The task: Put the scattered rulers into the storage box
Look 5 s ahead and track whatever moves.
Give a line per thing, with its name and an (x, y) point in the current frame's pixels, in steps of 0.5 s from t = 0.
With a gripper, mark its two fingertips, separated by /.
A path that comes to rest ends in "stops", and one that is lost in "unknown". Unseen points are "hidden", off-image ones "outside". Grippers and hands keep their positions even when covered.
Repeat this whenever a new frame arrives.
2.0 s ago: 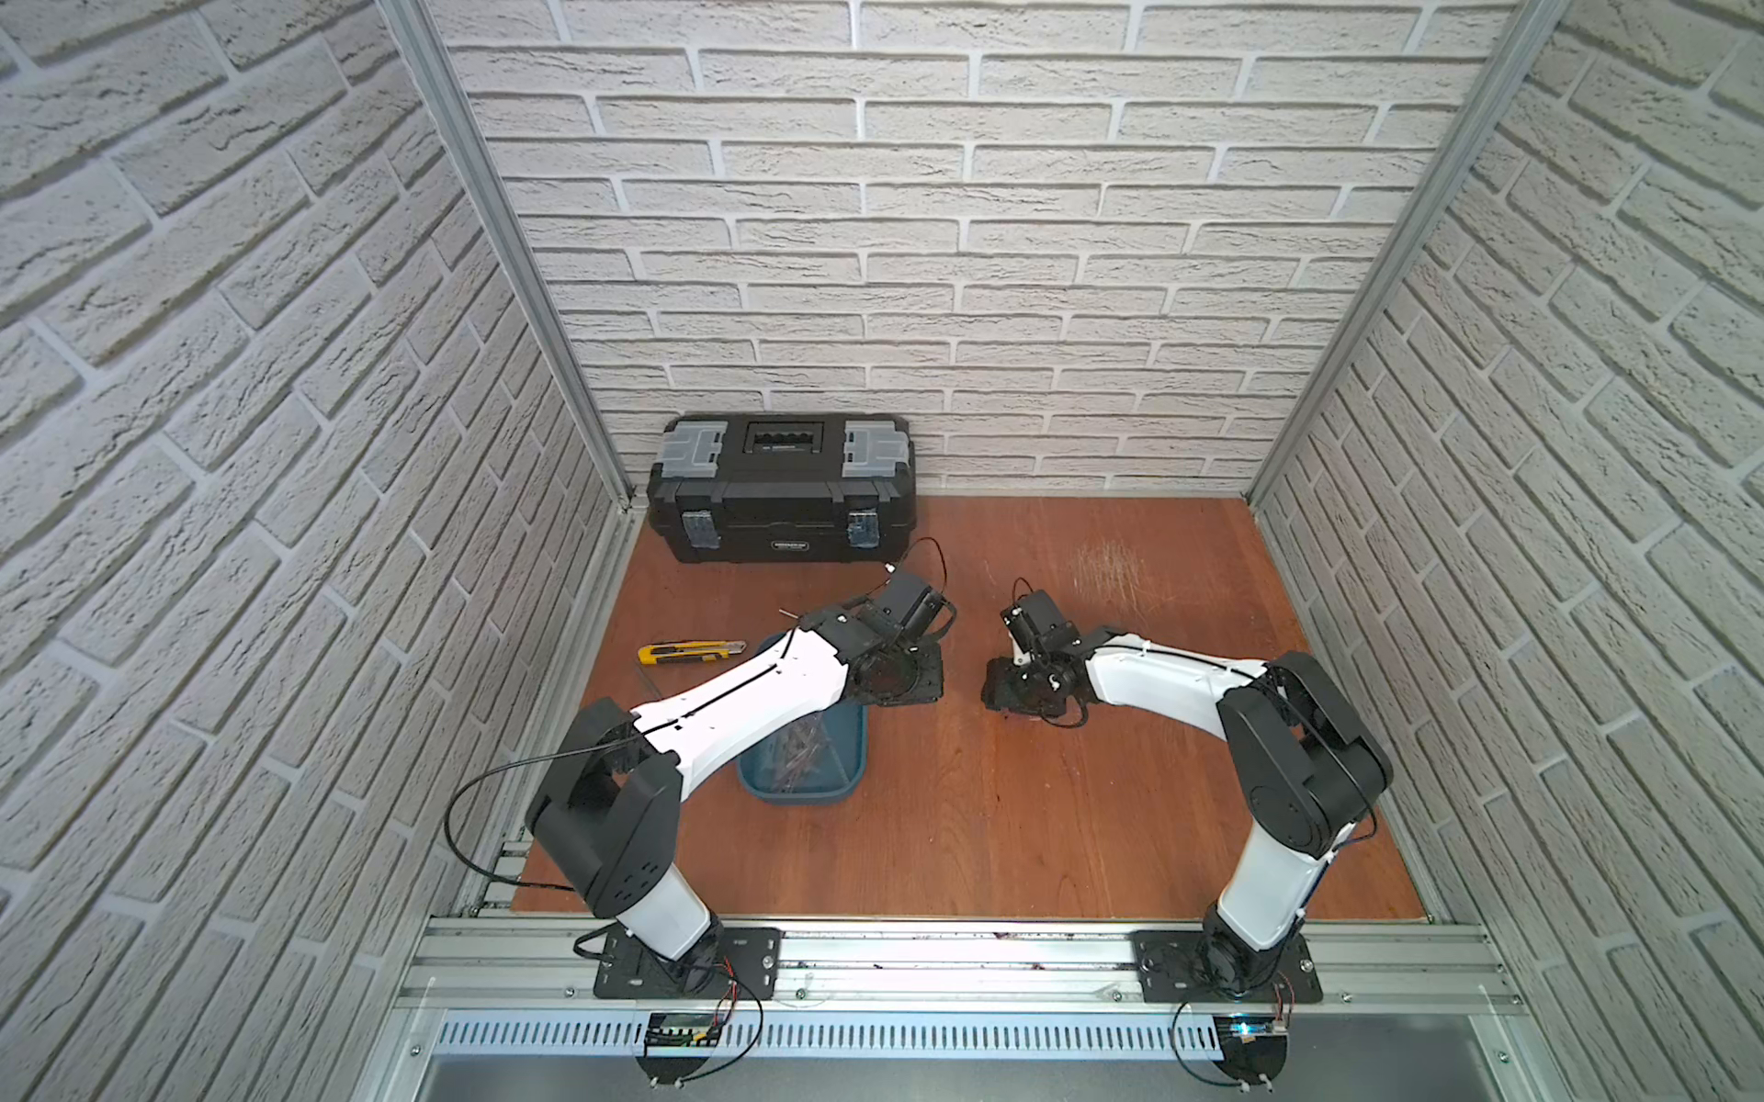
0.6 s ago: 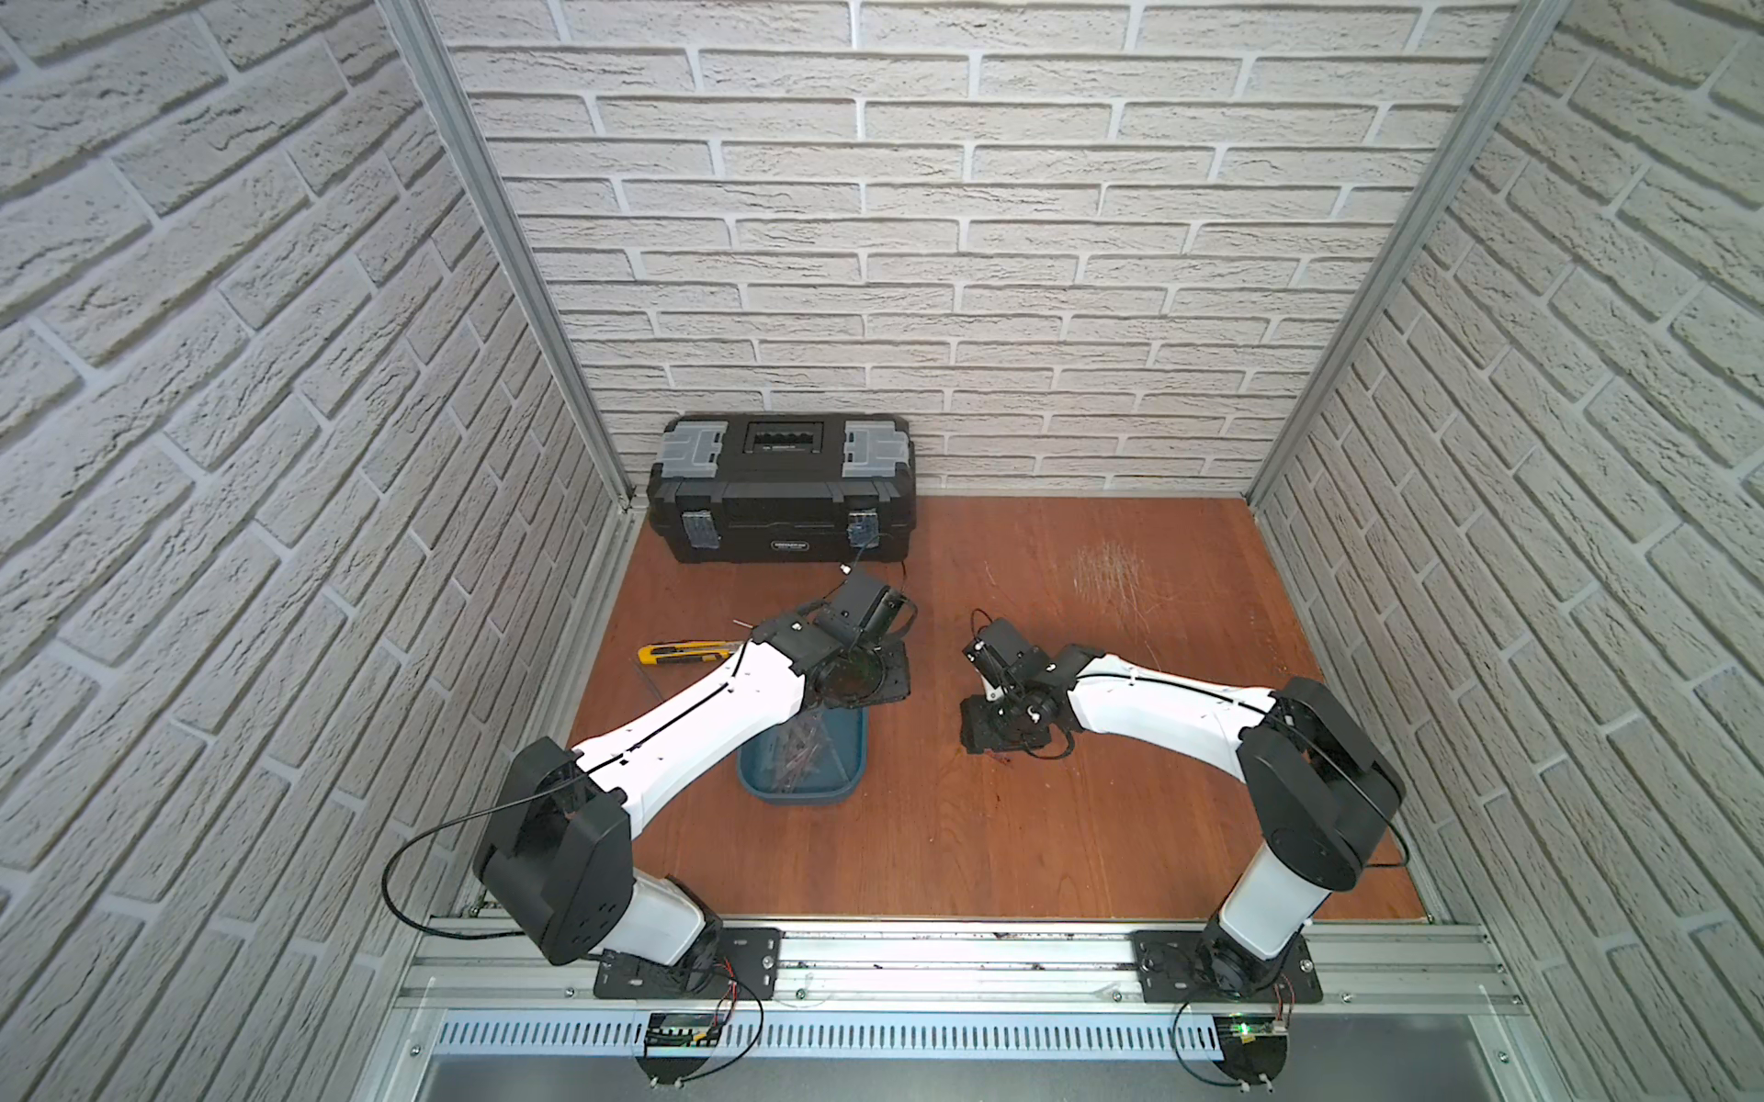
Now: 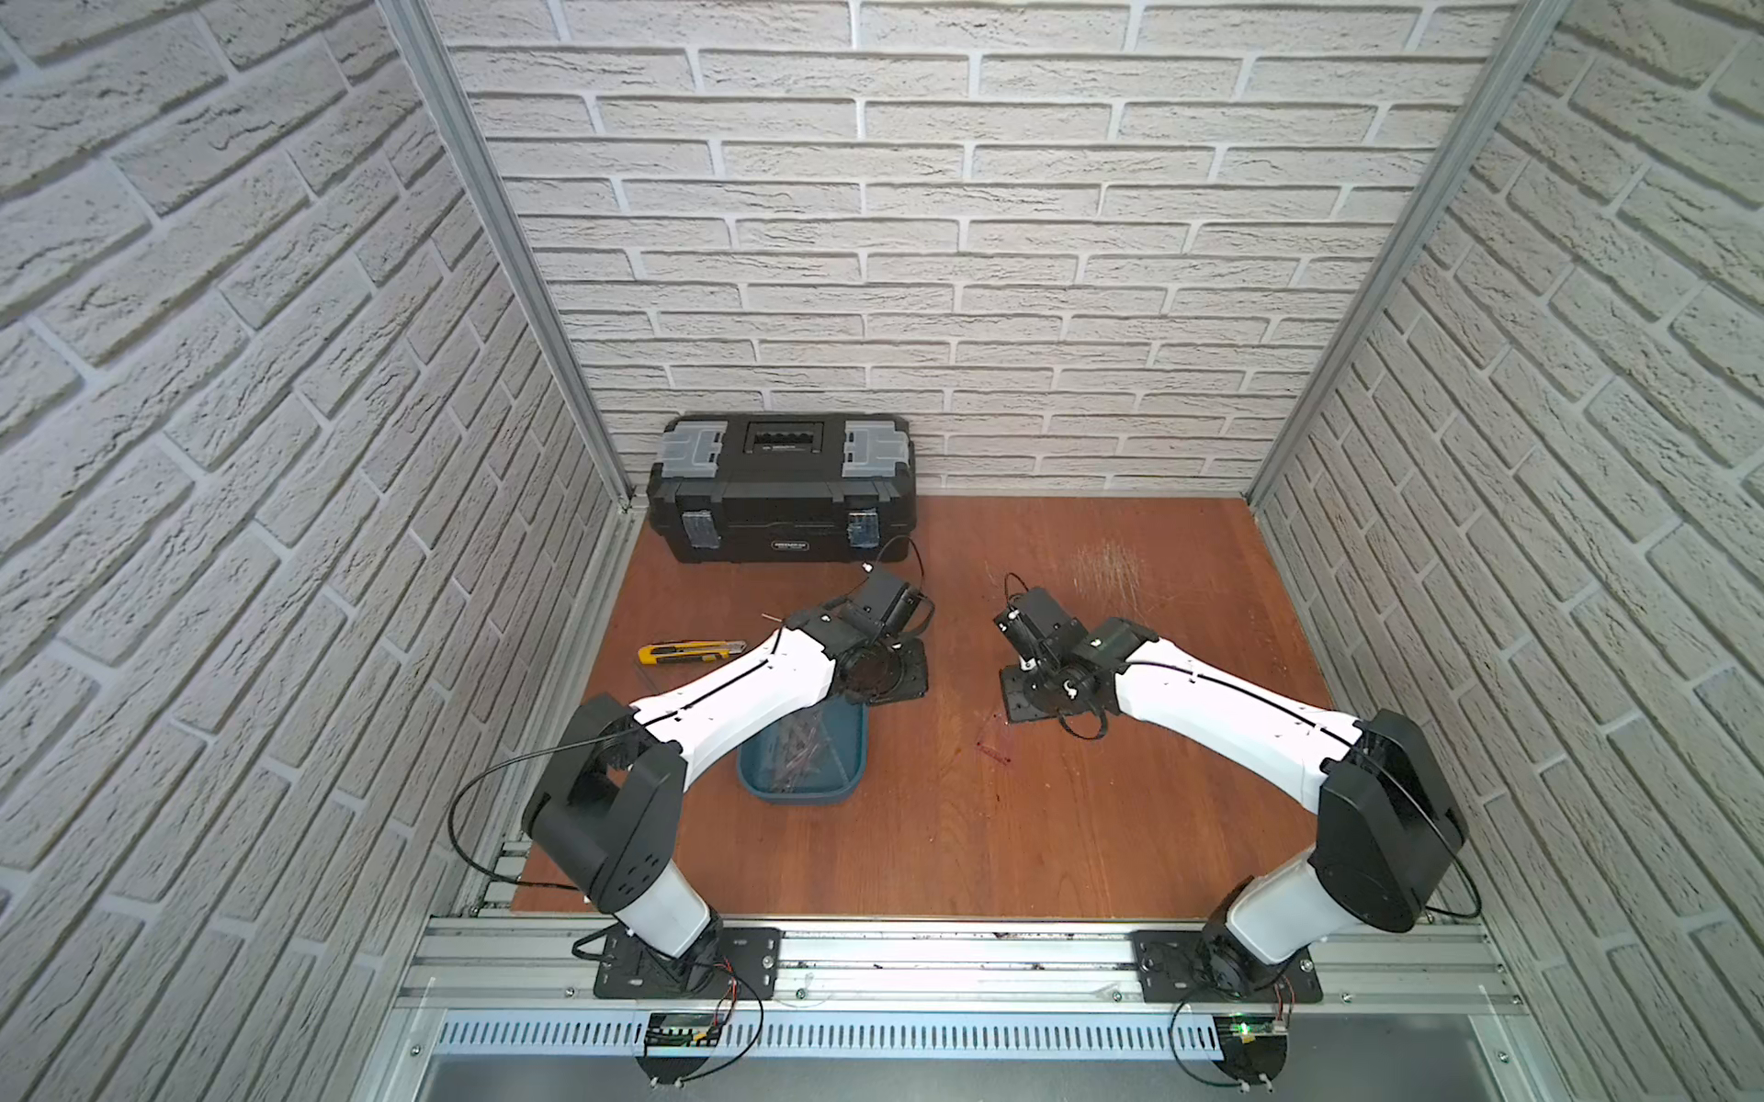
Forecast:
robot's left gripper: (903, 689)/(924, 684) (931, 703)/(951, 699) (938, 709)/(957, 705) (935, 718)/(953, 715) (933, 722)/(951, 719) (929, 728)/(947, 724) (928, 725)/(946, 721) (927, 726)/(946, 722) (926, 728)/(944, 724) (928, 732)/(946, 728) (951, 733)/(969, 727)
robot's right gripper: (1008, 700)/(1040, 696) (1028, 709)/(1059, 706) (1024, 712)/(1053, 710) (1022, 719)/(1050, 716) (1009, 729)/(1036, 724) (998, 730)/(1025, 724) (994, 734)/(1021, 729) stops

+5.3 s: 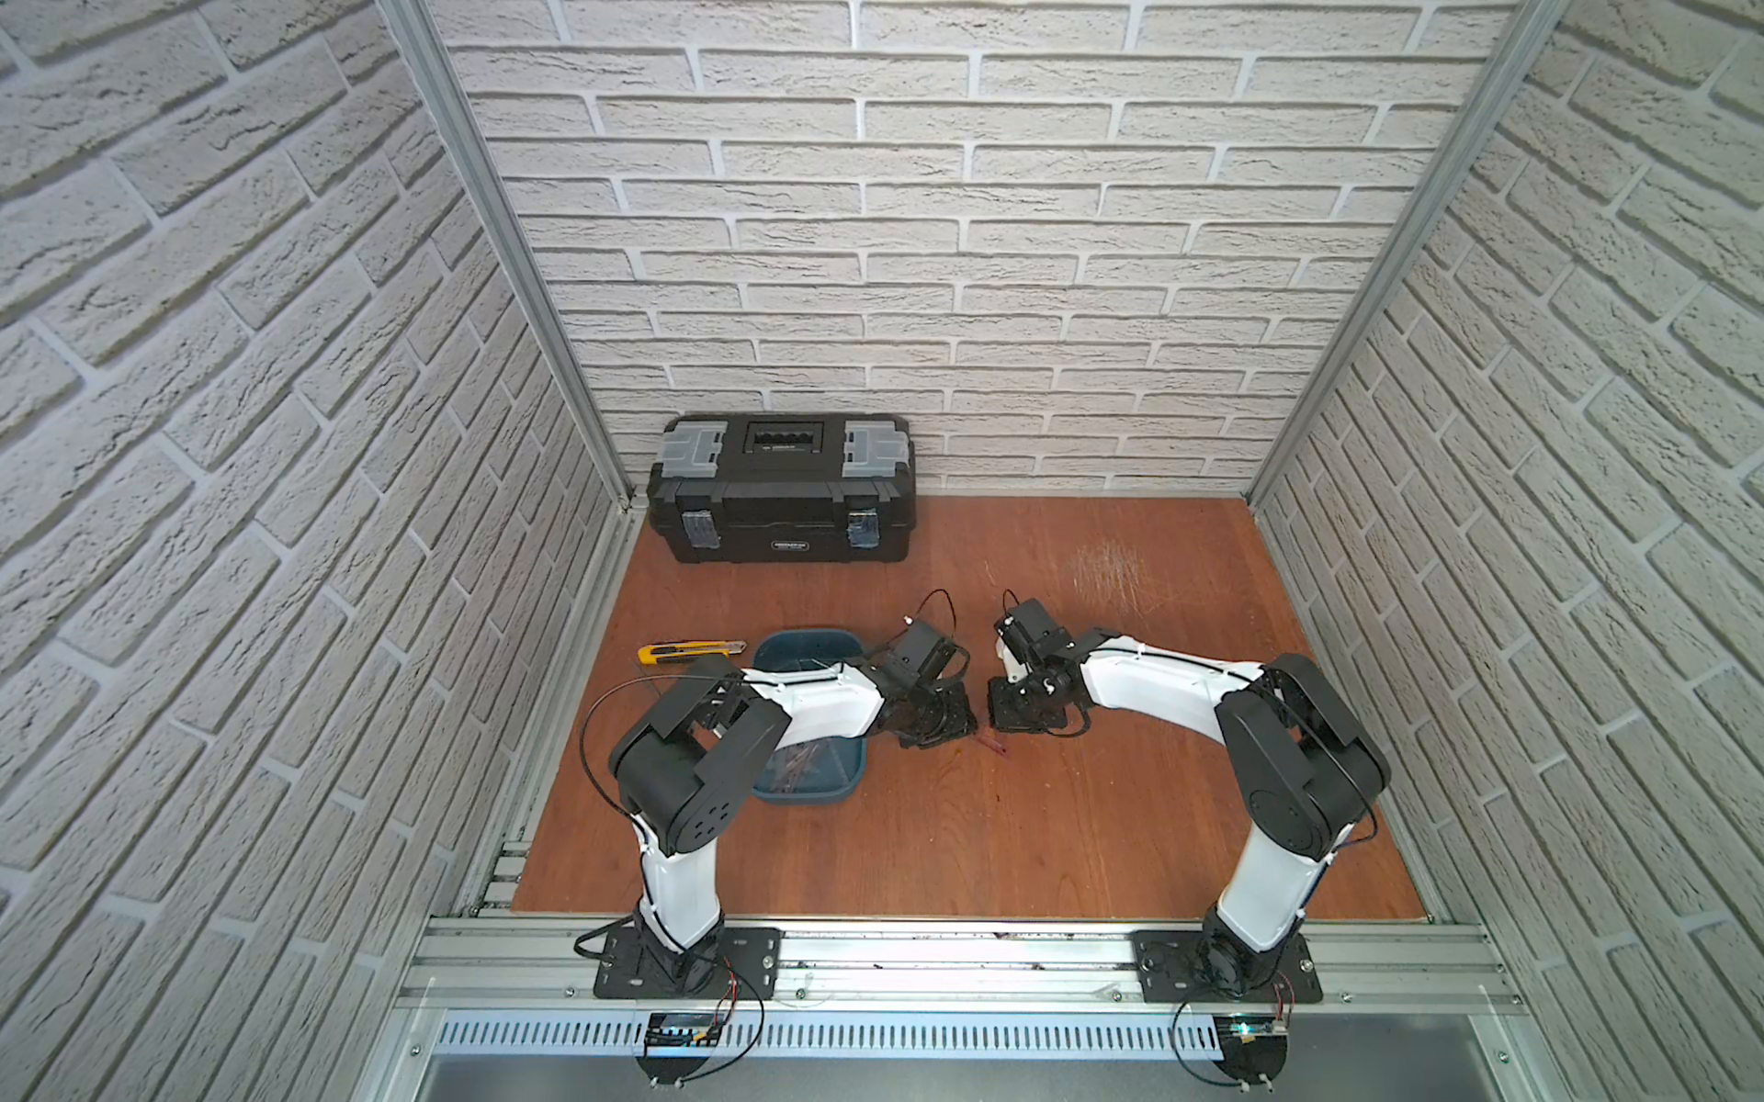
pink transparent triangular ruler: (992, 730) (987, 722) (976, 716) (957, 698) (835, 730) (805, 738) stops
robot's left gripper: (959, 734)/(977, 728) (972, 734)/(984, 730) (983, 726)/(986, 725) (962, 702)/(965, 701) (834, 714)/(837, 713) (786, 740)/(847, 722) (733, 589)/(810, 581) (672, 563)/(745, 561) (639, 657)/(707, 649) (655, 640)/(721, 636) (667, 647)/(731, 644)
robot's right gripper: (992, 725)/(1003, 726) (985, 718)/(995, 719) (999, 723)/(1015, 725) (1024, 664)/(1054, 667) (1017, 679)/(1046, 682) (1016, 680)/(1050, 683) (1059, 588)/(1101, 588) (1093, 535)/(1158, 530) (1127, 616)/(1188, 613) (1129, 614)/(1194, 611) (1124, 629)/(1191, 626)

